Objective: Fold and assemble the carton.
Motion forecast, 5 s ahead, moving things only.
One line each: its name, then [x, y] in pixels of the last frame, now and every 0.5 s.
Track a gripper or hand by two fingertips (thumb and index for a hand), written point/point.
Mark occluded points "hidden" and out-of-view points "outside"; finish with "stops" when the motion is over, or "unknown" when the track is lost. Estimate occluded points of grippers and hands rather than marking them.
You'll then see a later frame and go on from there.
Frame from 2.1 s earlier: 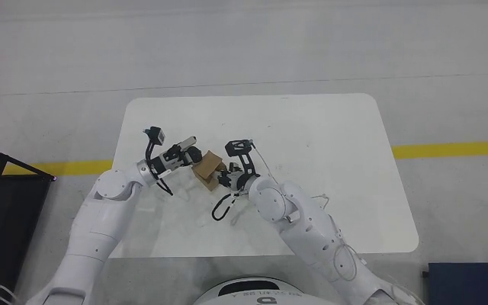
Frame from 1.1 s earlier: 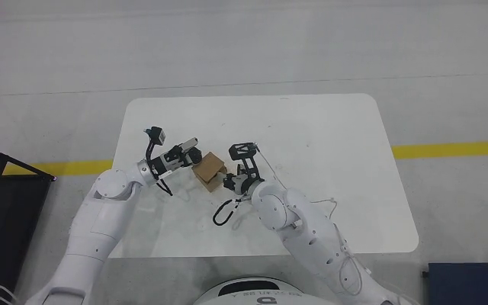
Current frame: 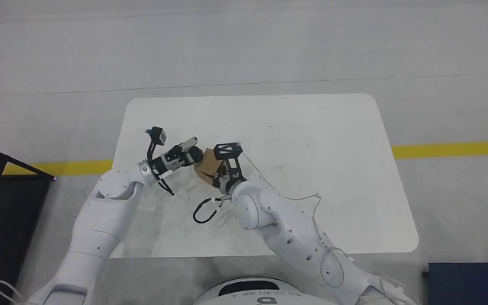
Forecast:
brown cardboard carton: [211, 169] [213, 167] [215, 167] [217, 165] [220, 164] [221, 164] [221, 168] [224, 170] stops
robot's left gripper: [201, 155]/[196, 139] [201, 154]/[197, 139] [200, 155]/[197, 139] [200, 154]/[197, 139] [201, 149]/[199, 136] [216, 145]/[211, 133] [211, 155]/[212, 145] [210, 158]/[213, 150] [211, 160]/[215, 151] stops
robot's right gripper: [215, 173]/[222, 172] [220, 170]/[221, 170] [222, 167]/[228, 168] [227, 167]/[227, 167] [233, 167]/[233, 167] [232, 168]/[232, 168] [230, 169]/[231, 169] [231, 171]/[231, 171] [234, 168]/[241, 170] [230, 163]/[253, 165] [234, 155]/[252, 156]

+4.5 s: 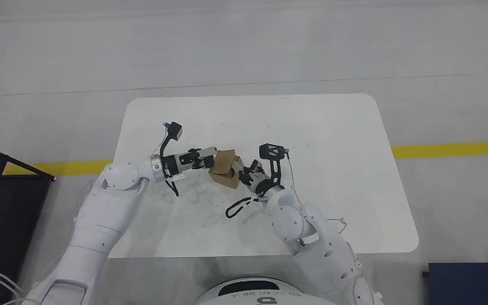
robot's left gripper: [211, 158]/[216, 150] [212, 158]/[217, 149] [214, 159]/[220, 150] [214, 159]/[220, 150] [214, 160]/[220, 151] [199, 142]/[198, 131] [196, 151]/[192, 139] [198, 152]/[195, 140] [203, 154]/[202, 142] [206, 153]/[207, 141] [204, 157]/[207, 146]
robot's right gripper: [230, 163]/[253, 165] [234, 155]/[252, 156] [232, 161]/[247, 161] [231, 165]/[245, 165] [238, 157]/[254, 157] [238, 155]/[239, 155] [232, 148]/[232, 148] [232, 149]/[233, 149] [258, 152]/[258, 152] [242, 167]/[242, 167] [229, 175]/[229, 175]

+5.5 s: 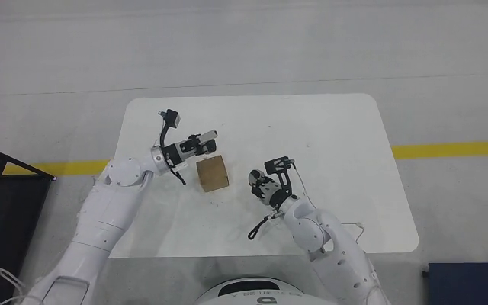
robot's left gripper: [214, 142]/[216, 133] [183, 168]/[194, 155] [200, 169]/[213, 158] [194, 164]/[205, 153] [194, 163]/[204, 152] [195, 164]/[205, 154] [195, 163]/[204, 152] [196, 162]/[205, 151] [201, 164]/[211, 154] [179, 127]/[179, 117] [180, 128]/[181, 118]
robot's right gripper: [248, 174]/[248, 174] [233, 166]/[233, 166] [221, 173]/[221, 173] [241, 165]/[241, 165] [215, 164]/[216, 163] [207, 167]/[207, 167] [208, 169]/[208, 168] [223, 160]/[223, 160] [231, 172]/[231, 172] [278, 166]/[282, 165] [264, 173]/[294, 160]

